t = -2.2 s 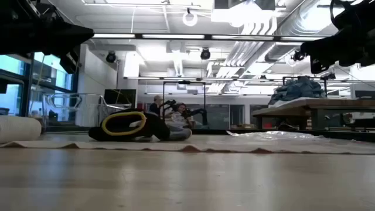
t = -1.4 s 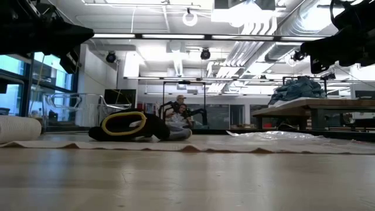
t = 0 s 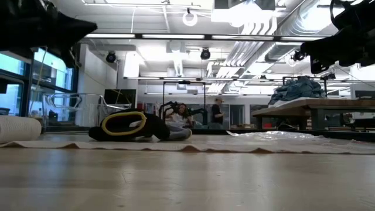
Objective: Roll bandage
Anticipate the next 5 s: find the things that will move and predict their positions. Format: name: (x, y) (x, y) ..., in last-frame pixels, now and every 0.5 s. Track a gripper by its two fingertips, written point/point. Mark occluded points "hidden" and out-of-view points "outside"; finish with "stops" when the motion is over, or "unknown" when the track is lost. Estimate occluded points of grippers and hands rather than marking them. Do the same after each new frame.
beige bandage roll: (7, 130) (7, 130) (7, 130) (7, 130) (7, 130) (13, 130) (21, 130) (19, 130) (19, 130) (20, 130) (31, 130)
robot's left gripper: (98, 25)/(98, 25) (99, 4)/(99, 4) outside outside (28, 91)/(28, 91) outside (5, 134)/(5, 134) (9, 119)/(9, 119) (1, 117)/(2, 117) outside (39, 107)/(39, 107)
robot's right gripper: (301, 47)/(301, 47) (301, 47)/(301, 47) outside (264, 7)/(264, 7) (220, 19)/(220, 19) (245, 61)/(245, 61) (245, 62)/(245, 62) (189, 73)/(189, 73) (165, 121)/(165, 121) (175, 142)/(175, 142) (224, 153)/(224, 153)

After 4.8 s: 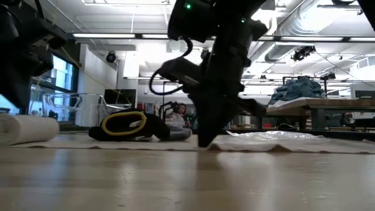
beige bandage roll: (22, 130) (45, 131) (64, 131) (62, 131) (62, 131) (72, 131) (83, 131) stops
robot's left gripper: (24, 108)/(24, 108) (56, 114)/(56, 114) (42, 106)/(45, 105) (30, 135)/(41, 131) (35, 145)/(47, 140) (60, 141)/(62, 140) (74, 136)/(74, 136) stops
robot's right gripper: (208, 151)/(208, 151) (235, 154)/(235, 154) (244, 155)/(244, 155) (241, 155)/(241, 155) (240, 155)/(240, 155) (238, 155)/(238, 155) (234, 141)/(234, 141) (164, 121)/(164, 121) (178, 149)/(178, 149) (192, 154)/(192, 154) (196, 155)/(196, 155)

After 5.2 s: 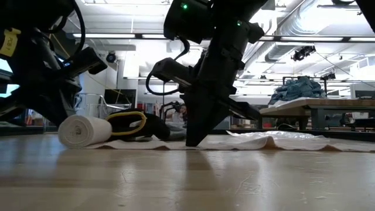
beige bandage roll: (85, 131) (97, 132) (110, 132) (124, 132) (122, 132) (123, 133) (125, 133) (127, 134) (124, 135) (115, 135) (104, 135)
robot's left gripper: (75, 135)/(75, 135) (85, 128)/(85, 128) (105, 120)/(105, 120) (120, 120)/(120, 120) (108, 104)/(108, 104) (126, 115)/(126, 115) (138, 113)/(138, 113) (138, 134)/(138, 134) (128, 149)/(128, 149) (107, 151)/(107, 150) (103, 149)/(103, 149)
robot's right gripper: (196, 155)/(196, 155) (195, 155)/(195, 155) (195, 155)/(195, 155) (195, 155)/(195, 155) (174, 148)/(174, 148) (183, 150)/(183, 150) (183, 151)/(183, 151) (190, 153)/(190, 153) (230, 162)/(230, 162) (255, 165)/(255, 165) (220, 165)/(220, 165)

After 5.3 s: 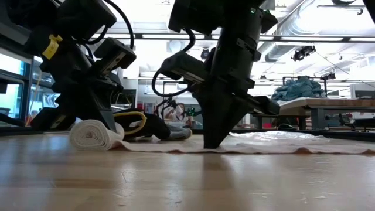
robot's left gripper: (103, 149)/(103, 149) (100, 150)/(100, 150) (101, 149)/(101, 149) (100, 150)/(100, 150) (96, 151)/(96, 151) (103, 142)/(103, 142) (106, 140)/(106, 140) (105, 141)/(105, 141) (109, 131)/(109, 131) (97, 122)/(98, 122) (47, 122)/(47, 122)
robot's right gripper: (217, 160)/(217, 160) (229, 159)/(229, 159) (202, 136)/(202, 136) (148, 126)/(148, 126) (141, 124)/(141, 124) (133, 117)/(133, 117) (126, 136)/(126, 136) (144, 155)/(144, 155) stops

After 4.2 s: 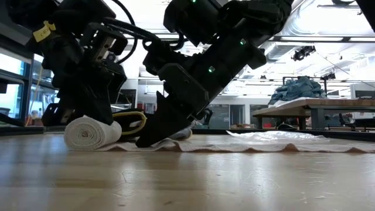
beige bandage roll: (93, 134) (93, 134) (94, 134) (99, 134) (106, 134) (123, 129) (132, 126) (119, 134) (129, 134) (135, 134) (136, 133)
robot's left gripper: (110, 125)/(110, 125) (76, 115)/(76, 115) (48, 144)/(48, 144) (75, 157)/(75, 157) (91, 150)/(91, 149) (108, 132)/(108, 132) (119, 119)/(119, 119) (82, 127)/(82, 127) (95, 160)/(95, 160) (128, 131)/(128, 131) (112, 147)/(112, 147)
robot's right gripper: (144, 155)/(144, 155) (144, 155)/(144, 155) (143, 154)/(143, 154) (142, 154)/(142, 154) (142, 153)/(142, 153) (143, 154)/(143, 154) (154, 149)/(154, 149) (163, 153)/(163, 153) (163, 152)/(163, 152) (160, 150)/(160, 150) (159, 149)/(159, 149)

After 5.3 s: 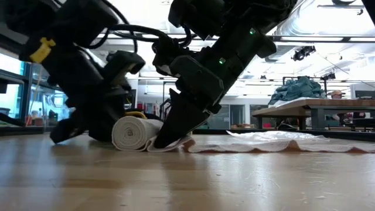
beige bandage roll: (137, 133) (150, 117) (146, 121) (155, 123) (162, 130) (166, 130) (169, 131) (163, 133) (149, 134) (125, 134) (122, 133)
robot's left gripper: (132, 150)/(132, 150) (148, 110)/(148, 110) (147, 118)/(147, 118) (155, 113)/(155, 113) (162, 110)/(162, 110) (172, 104)/(172, 104) (182, 92)/(182, 92) (196, 109)/(196, 109) (174, 146)/(174, 146) (162, 151)/(162, 151) (180, 140)/(180, 140)
robot's right gripper: (157, 148)/(157, 148) (153, 144)/(153, 144) (153, 143)/(153, 143) (172, 138)/(172, 138) (181, 130)/(181, 130) (220, 121)/(220, 121) (277, 113)/(277, 113) (269, 127)/(269, 127) (285, 136)/(285, 136) (309, 154)/(309, 154) (318, 156)/(318, 156)

